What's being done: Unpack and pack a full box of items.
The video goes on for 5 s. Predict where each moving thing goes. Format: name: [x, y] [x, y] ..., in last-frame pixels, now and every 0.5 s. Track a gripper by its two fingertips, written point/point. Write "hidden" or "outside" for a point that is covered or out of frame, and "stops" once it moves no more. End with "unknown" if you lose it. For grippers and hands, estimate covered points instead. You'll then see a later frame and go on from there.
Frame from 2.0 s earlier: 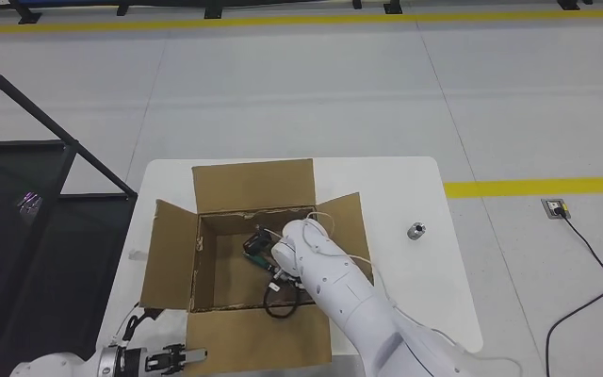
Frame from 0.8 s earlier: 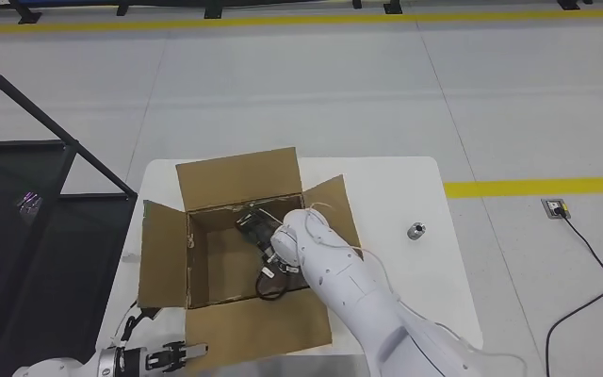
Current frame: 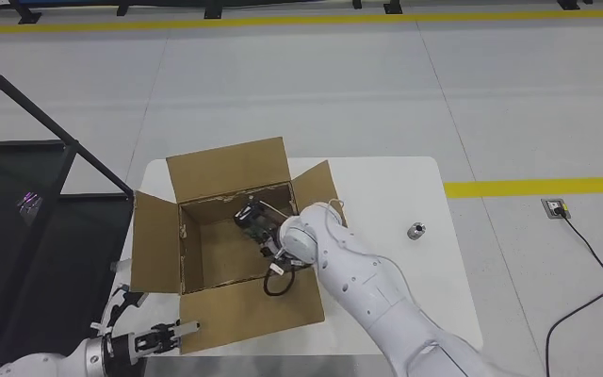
green-handled ratchet wrench: [271, 239] [271, 234] [281, 215] [364, 227] [386, 236] [392, 242] [388, 244] [383, 246] stops
robot's left gripper: [195, 328]/[198, 325] [187, 331]/[189, 325] [191, 333]/[195, 327] [200, 333]/[207, 330] [201, 331]/[208, 327] [197, 331]/[202, 326] [194, 332]/[200, 327] [190, 312]/[177, 303] [191, 313]/[180, 304] [189, 317]/[180, 308] [188, 308]/[187, 304]
robot's right gripper: [262, 245]/[263, 244] [260, 242]/[261, 241] [283, 223]/[285, 221] [370, 235]/[372, 235] [389, 246]/[391, 245] [393, 250]/[394, 250] [382, 250]/[405, 250] [360, 240]/[408, 226] [348, 243]/[401, 222] stops

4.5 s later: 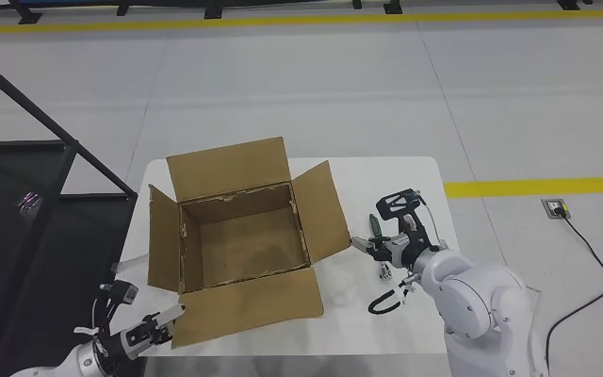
robot's left gripper: [189, 317]/[180, 308] [188, 308]/[187, 304] [164, 310]/[155, 298] [161, 312]/[151, 298] [161, 312]/[151, 298] [161, 312]/[151, 298] [156, 305]/[150, 298] [119, 282]/[140, 293] [115, 261]/[158, 281] [118, 237]/[166, 253] [127, 228]/[174, 246]

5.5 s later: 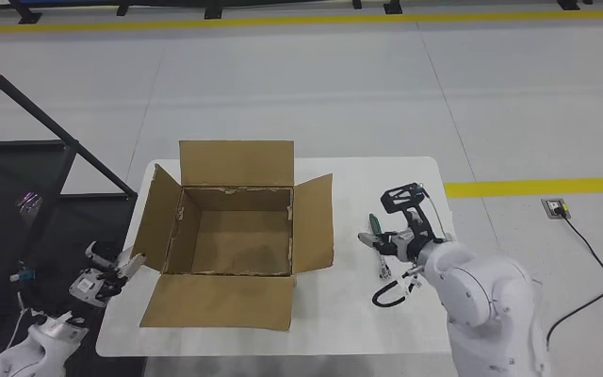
green-handled ratchet wrench: [380, 247] [380, 247] [380, 247] [381, 247] [382, 247] [385, 234] [352, 191] [281, 190] [258, 226] [263, 238] [258, 236]
robot's left gripper: [106, 242]/[144, 257] [83, 264]/[101, 279] [88, 266]/[105, 281] [96, 268]/[112, 283] [96, 268]/[112, 283] [96, 268]/[112, 283] [96, 270]/[111, 284] [81, 281]/[89, 290] stops
robot's right gripper: [356, 239]/[411, 220] [361, 235]/[411, 228] [359, 239]/[408, 230] [355, 245]/[398, 238] [369, 246]/[390, 243] [380, 235]/[382, 235] [360, 171]/[361, 170] [256, 185]/[257, 184] [256, 229]/[256, 228] [255, 239]/[256, 238] [251, 239]/[252, 238]

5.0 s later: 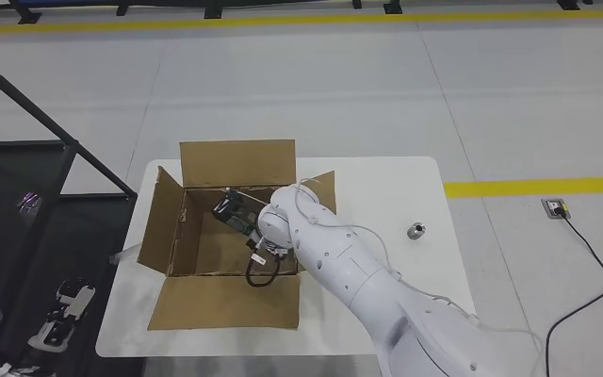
green-handled ratchet wrench: [258, 236] [271, 238] [272, 245] stops
silver metal socket: [416, 231] [416, 231] [416, 231] [416, 231] [416, 231] [416, 231] hidden [416, 231] [413, 226] [393, 201] [337, 188]
robot's right gripper: [251, 239]/[252, 238] [262, 238]/[263, 237] [256, 253]/[271, 237] [234, 253]/[263, 210] [210, 235]/[242, 184] [274, 220]/[326, 182] [384, 227]/[443, 225] [399, 226]/[443, 233] [400, 225]/[436, 233] [409, 213]/[418, 214] [328, 169]/[340, 162]

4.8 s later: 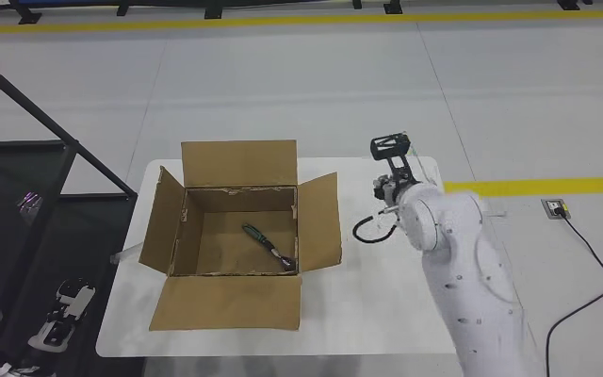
silver metal socket: [382, 187] [270, 191] [267, 221] [267, 221] hidden hidden hidden hidden hidden [285, 223] [285, 223]
robot's left gripper: [81, 281]/[89, 290] [81, 281]/[89, 290] [81, 281]/[89, 290] [81, 281]/[89, 290] [81, 281]/[89, 290] [81, 281]/[89, 290] [100, 278]/[112, 281] [102, 277]/[115, 277] [124, 253]/[146, 263] [180, 262]/[202, 276] [195, 263]/[219, 268]
robot's right gripper: [376, 182]/[388, 180] [264, 180]/[272, 169] [256, 220]/[263, 211] [256, 220]/[262, 211] [253, 235]/[276, 202] [242, 211]/[242, 210] [235, 217]/[240, 210] [221, 247]/[256, 190] [231, 240]/[278, 177] [267, 237]/[305, 179] [354, 189]/[356, 188]

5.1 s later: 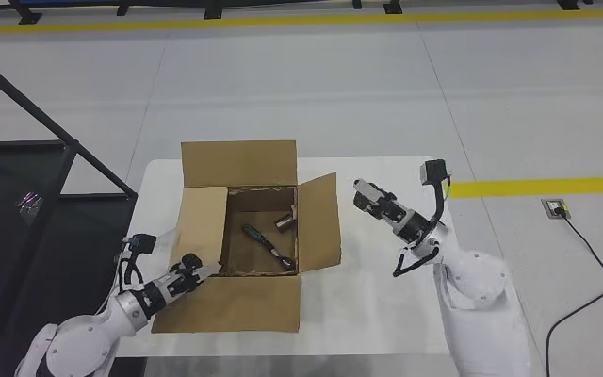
cardboard box: [243, 237] [240, 237] [236, 237] [235, 237] [235, 237] [235, 237] [235, 228] [236, 216] stops
robot's left gripper: [195, 262]/[220, 264] [195, 261]/[217, 255] [189, 258]/[207, 242] [168, 249]/[176, 231] [132, 281]/[143, 277] [155, 308]/[162, 317] [170, 309]/[158, 318] [167, 284]/[148, 301] [173, 253]/[168, 248] [173, 244]/[179, 233] [174, 242]/[185, 227]
robot's right gripper: [357, 183]/[359, 191] [322, 194]/[324, 206] [274, 204]/[281, 210] [247, 214]/[265, 222] [240, 221]/[270, 225] [230, 208]/[257, 207] [268, 171]/[285, 171] [273, 169]/[289, 172] [292, 145]/[314, 162] [287, 151]/[309, 168] [282, 149]/[300, 166]

